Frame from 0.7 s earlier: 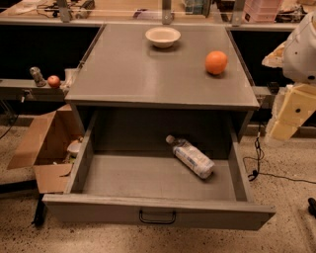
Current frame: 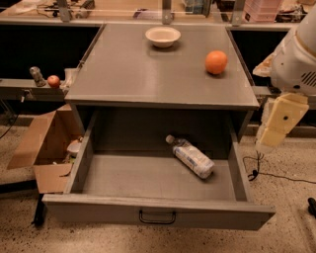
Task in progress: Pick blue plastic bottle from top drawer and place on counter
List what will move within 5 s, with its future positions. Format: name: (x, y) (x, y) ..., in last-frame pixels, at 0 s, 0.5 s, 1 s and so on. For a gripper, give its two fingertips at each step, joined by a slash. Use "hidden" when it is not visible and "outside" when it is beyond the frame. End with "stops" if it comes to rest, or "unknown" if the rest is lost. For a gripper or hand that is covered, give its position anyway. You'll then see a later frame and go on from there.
clear plastic bottle with blue label: (192, 157) (192, 157) (192, 157) (192, 157) (192, 157) (192, 157) (192, 157) (192, 157) (191, 156) (192, 155) (196, 151)
robot gripper with yellow fingers: (263, 151)/(259, 137) (230, 167)/(228, 153) (204, 169)/(204, 156) (189, 166)/(190, 154) (189, 167)/(190, 155) (189, 168)/(190, 156) (186, 168)/(190, 155) (185, 169)/(191, 153) (185, 173)/(194, 152) (188, 173)/(199, 150) (194, 166)/(205, 146)

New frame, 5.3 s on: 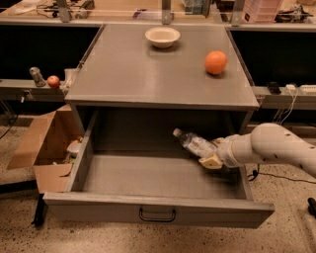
clear plastic bottle with blue label: (200, 147) (205, 143) (208, 139) (211, 133) (213, 123) (212, 114) (202, 98) (191, 82) (178, 75) (174, 71) (171, 68)
robot gripper with yellow fingers: (200, 161)/(211, 142) (207, 158)/(216, 137) (211, 156)/(219, 132) (213, 151)/(221, 124) (215, 141)/(223, 110) (214, 132)/(221, 100) (205, 115)/(211, 84) (195, 99)/(200, 69) (184, 90)/(189, 65) (179, 86)/(185, 62) (176, 85)/(183, 61)

